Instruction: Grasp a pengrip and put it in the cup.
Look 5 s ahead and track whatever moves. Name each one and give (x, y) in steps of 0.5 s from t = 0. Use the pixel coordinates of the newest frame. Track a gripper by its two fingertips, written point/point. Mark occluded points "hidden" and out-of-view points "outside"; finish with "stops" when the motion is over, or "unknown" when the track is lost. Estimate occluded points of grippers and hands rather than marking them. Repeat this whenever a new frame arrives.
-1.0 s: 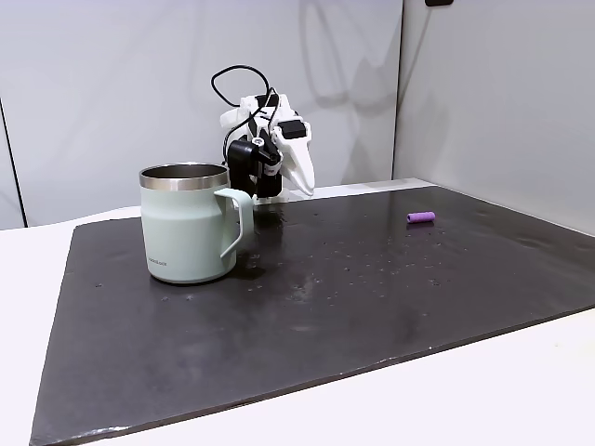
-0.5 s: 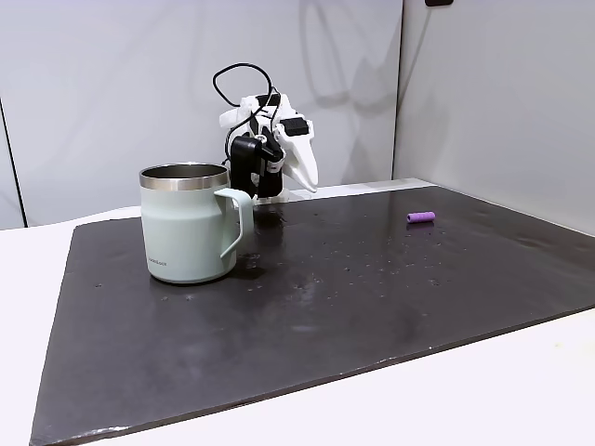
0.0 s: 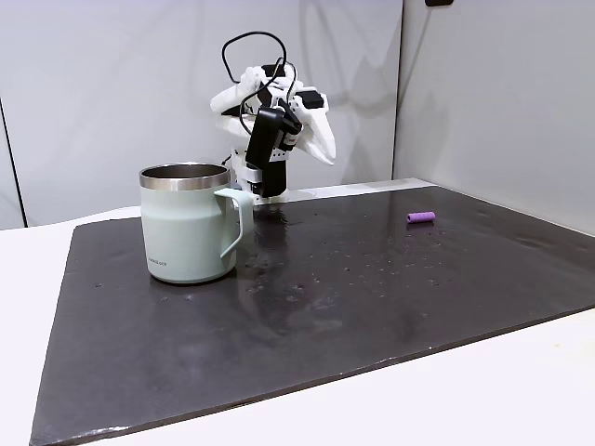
purple pen grip: (420, 217) (420, 217) (420, 217) (420, 217) (420, 217) (426, 205) (437, 174) (447, 135) (399, 124) (322, 115) (240, 103)
white robot gripper: (334, 159)/(332, 164) (376, 159)/(365, 164) (417, 159)/(399, 163) (430, 199)/(408, 194) (432, 223)/(411, 215) (433, 210)/(420, 203) (443, 177)/(433, 173) (453, 136)/(443, 133) (405, 125)/(396, 122) (326, 116)/(322, 113) (243, 106)/(244, 103)

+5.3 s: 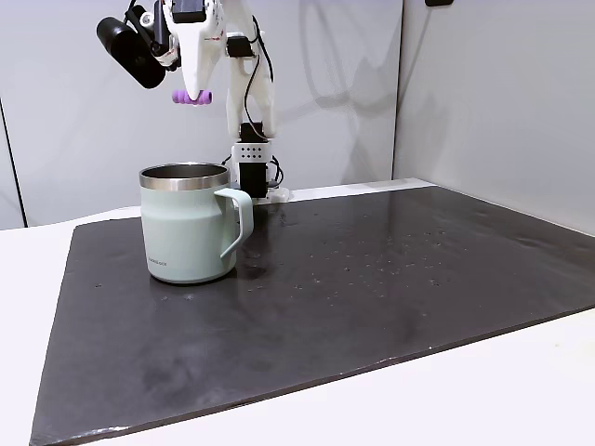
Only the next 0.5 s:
white robot gripper: (193, 99)/(197, 97) (179, 67)/(198, 99)

